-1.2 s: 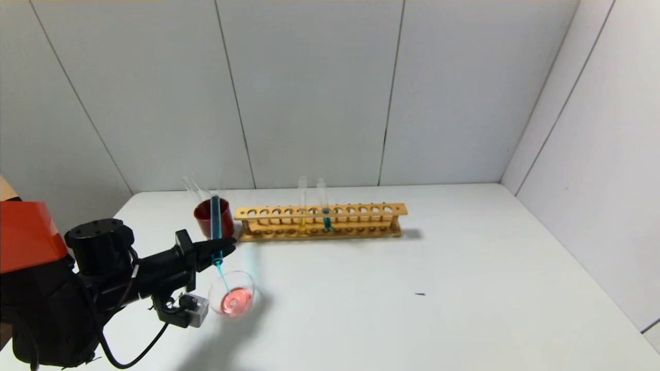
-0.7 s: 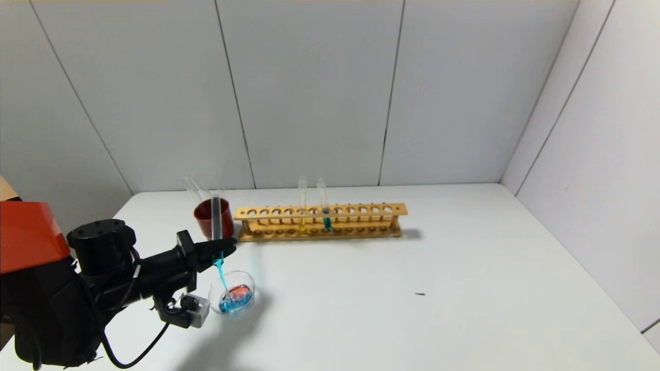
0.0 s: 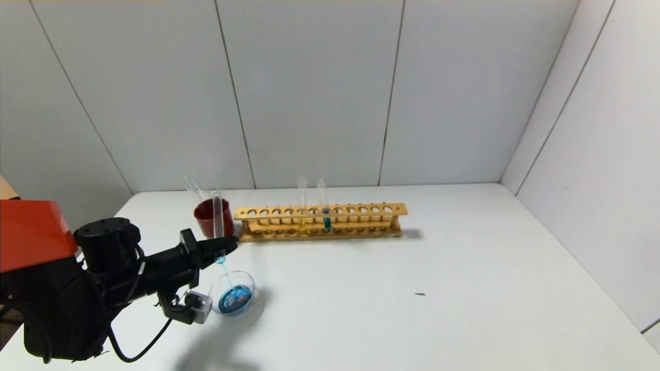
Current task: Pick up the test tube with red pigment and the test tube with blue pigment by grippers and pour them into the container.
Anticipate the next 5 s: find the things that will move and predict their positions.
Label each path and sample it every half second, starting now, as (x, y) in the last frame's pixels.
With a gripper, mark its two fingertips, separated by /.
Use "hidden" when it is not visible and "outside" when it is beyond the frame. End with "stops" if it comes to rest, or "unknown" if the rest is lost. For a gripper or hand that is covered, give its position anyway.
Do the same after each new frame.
glass test tube with blue pigment: (219, 228) (219, 225) (217, 218) (214, 211) (213, 206) (179, 186) (158, 173) hidden (167, 174) (186, 181) (197, 191)
robot's left gripper: (235, 239)/(234, 245) (234, 240)/(233, 244) (233, 237)/(231, 240) (233, 231)/(230, 233) (231, 229)/(229, 231) (216, 211)/(214, 215) (152, 151)/(158, 159) (122, 122)/(134, 125) (169, 142)/(179, 143) (180, 146)/(189, 146) (196, 156)/(204, 157)

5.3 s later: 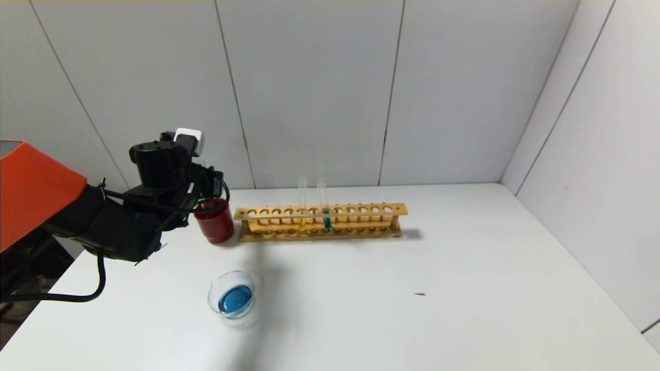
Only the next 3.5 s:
glass test tube with blue pigment: (203, 197) (206, 208) (204, 216) stops
robot's left gripper: (201, 164)/(209, 165) (199, 170)/(218, 172) (181, 160)/(225, 163) (134, 112)/(193, 120) outside/(40, 141) outside outside outside

